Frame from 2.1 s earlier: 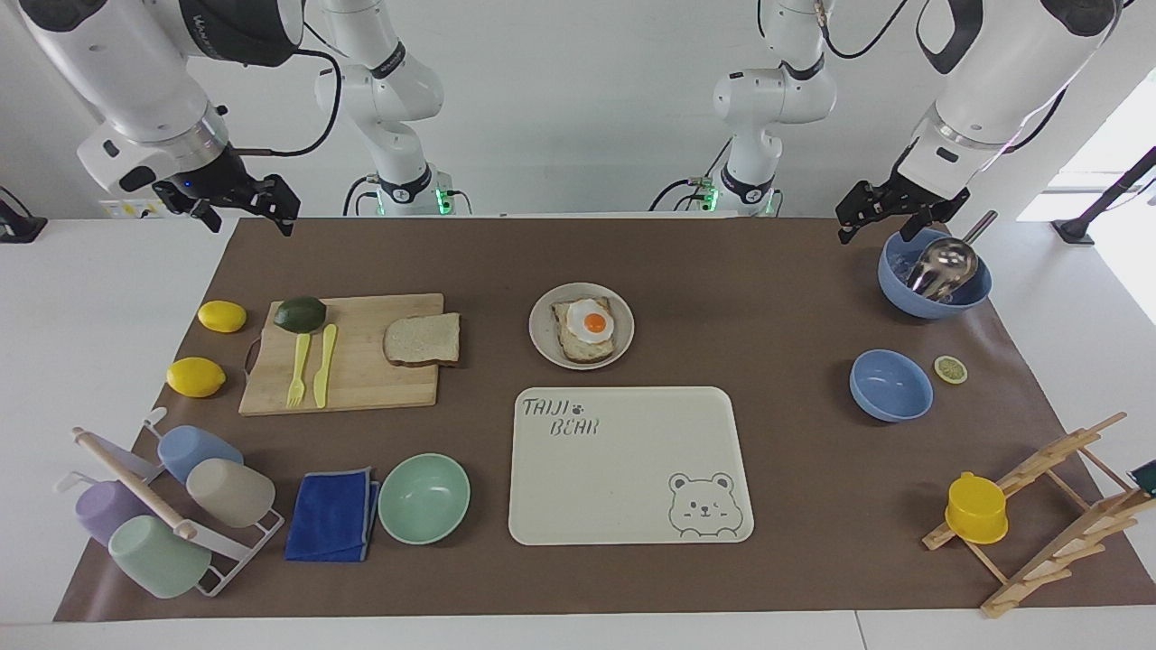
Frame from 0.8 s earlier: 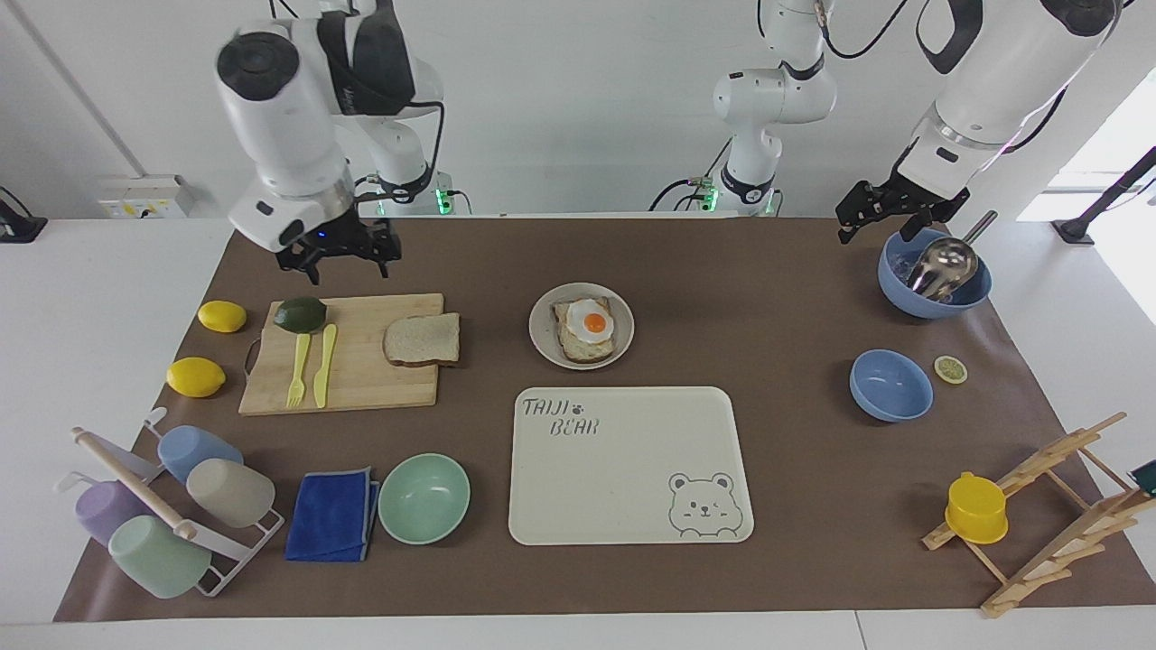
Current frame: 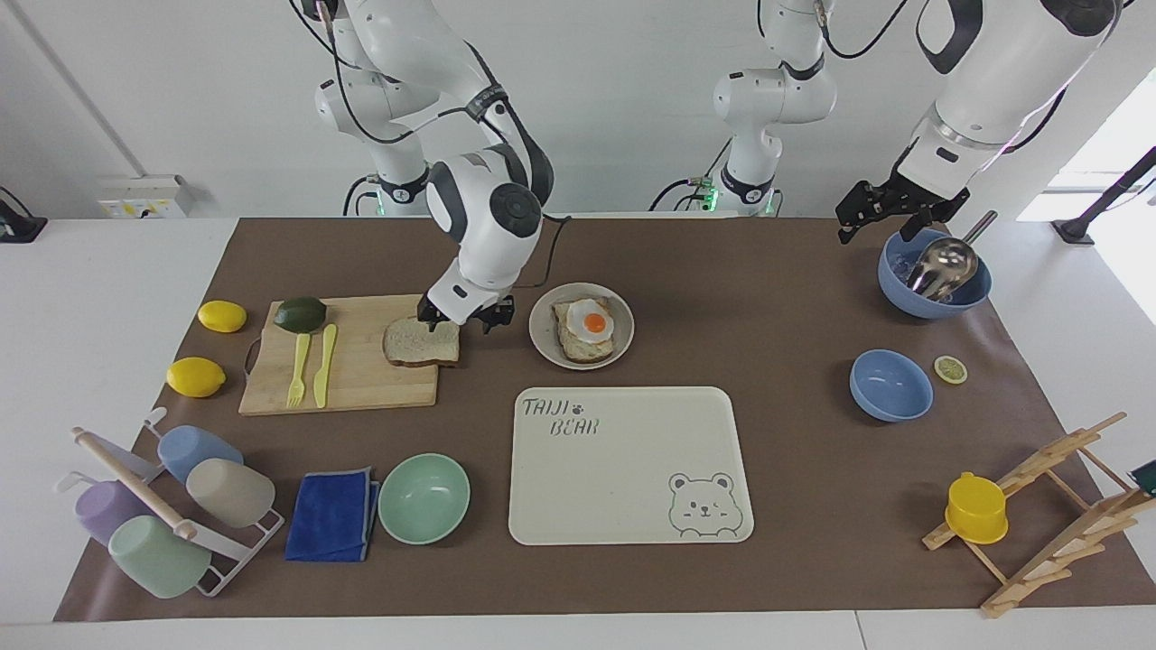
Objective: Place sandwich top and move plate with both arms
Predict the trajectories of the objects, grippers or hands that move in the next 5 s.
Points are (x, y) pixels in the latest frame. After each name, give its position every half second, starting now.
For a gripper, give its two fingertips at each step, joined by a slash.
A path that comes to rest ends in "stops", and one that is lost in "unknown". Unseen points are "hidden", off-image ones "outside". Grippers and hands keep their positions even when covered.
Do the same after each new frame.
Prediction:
plain bread slice: (423, 339) (423, 339) (423, 339) (420, 341) (483, 323) (555, 317) (581, 313) stops
robot's left gripper: (848, 238)/(906, 235) (848, 238)/(906, 235) (848, 238)/(906, 235) (848, 238)/(906, 235) (848, 238)/(906, 235) (848, 238)/(906, 235) (848, 238)/(906, 235) (848, 238)/(906, 235) (847, 238)/(905, 235) (845, 237)/(903, 234) (776, 258)/(830, 261)
robot's right gripper: (438, 331)/(485, 335) (437, 339)/(479, 343) (436, 336)/(468, 338) (440, 332)/(454, 333) (494, 308)/(500, 308) (574, 296)/(578, 296) (604, 294)/(608, 294) (597, 308)/(627, 307) (484, 290)/(539, 295) (320, 220)/(382, 229) (268, 228)/(331, 232)

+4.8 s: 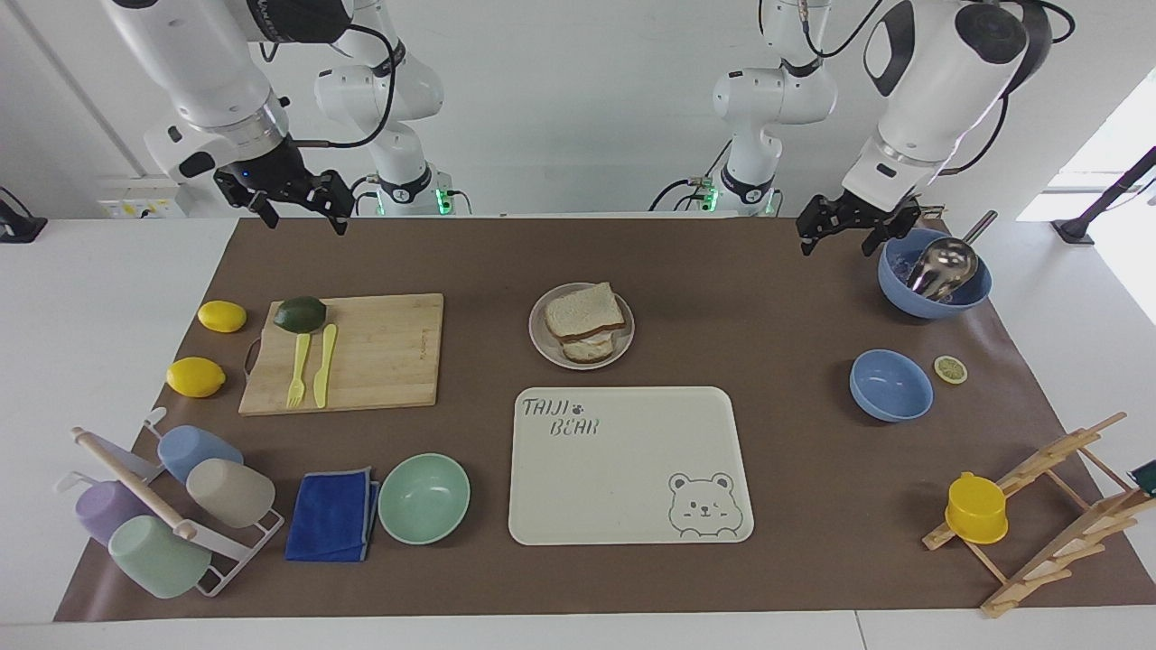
plain bread slice: (585, 312) (585, 312) (585, 312) (585, 312) (585, 312) (585, 312) (585, 316) (585, 320) (593, 323) (627, 395) (639, 441)
round beige plate: (582, 327) (582, 327) (582, 327) (582, 327) (582, 327) (583, 327) (584, 329) (586, 333) (593, 335) (627, 409) (641, 455)
bread slice with fried egg: (585, 329) (585, 329) (585, 329) (585, 329) (585, 329) (587, 329) (588, 332) (590, 337) (597, 342) (631, 417) (645, 464)
robot's left gripper: (808, 251)/(864, 251) (721, 276)/(770, 277) (648, 308)/(691, 306) (636, 318)/(668, 316) (629, 322)/(657, 320) (625, 323)/(647, 321) (632, 322)/(633, 322) (632, 323)/(633, 323) (654, 331)/(655, 331) (688, 404)/(690, 403) (698, 447)/(699, 447)
robot's right gripper: (277, 222)/(341, 229) (267, 225)/(331, 229) (274, 226)/(338, 229) (259, 227)/(324, 230) (248, 228)/(313, 229) (239, 228)/(304, 230) stops

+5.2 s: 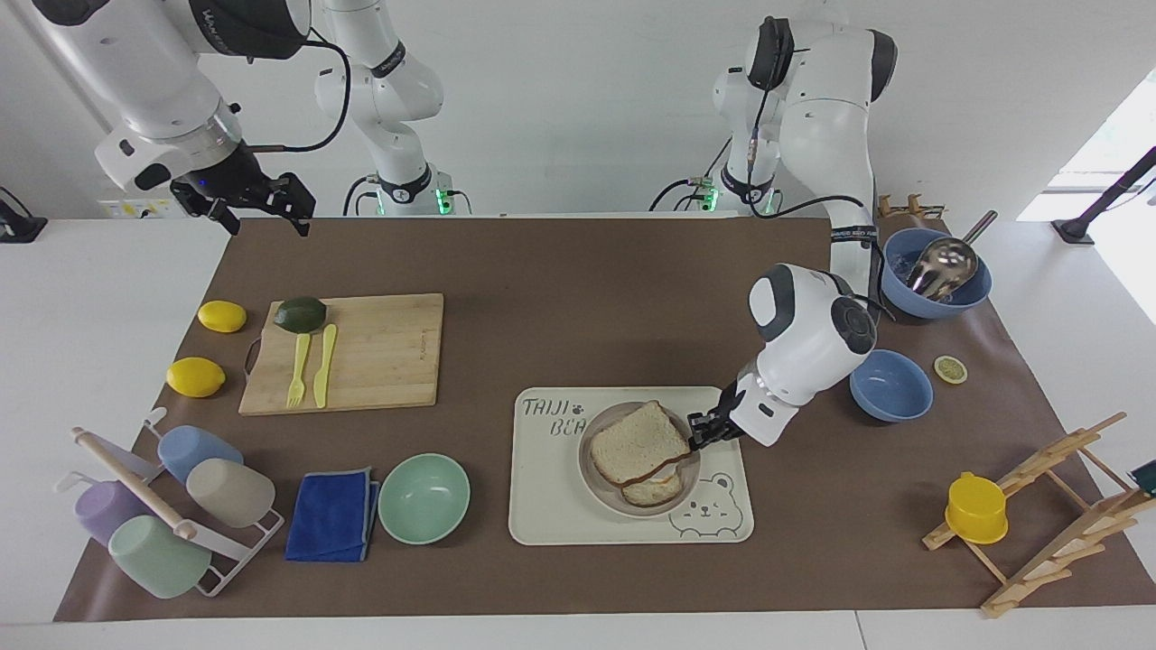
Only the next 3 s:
robot's left gripper: (696, 447)/(697, 447) (691, 448)/(709, 446) (765, 440)/(807, 434) (832, 360)/(886, 354) (856, 241)/(914, 235) (840, 232)/(896, 228) (847, 230)/(903, 227)

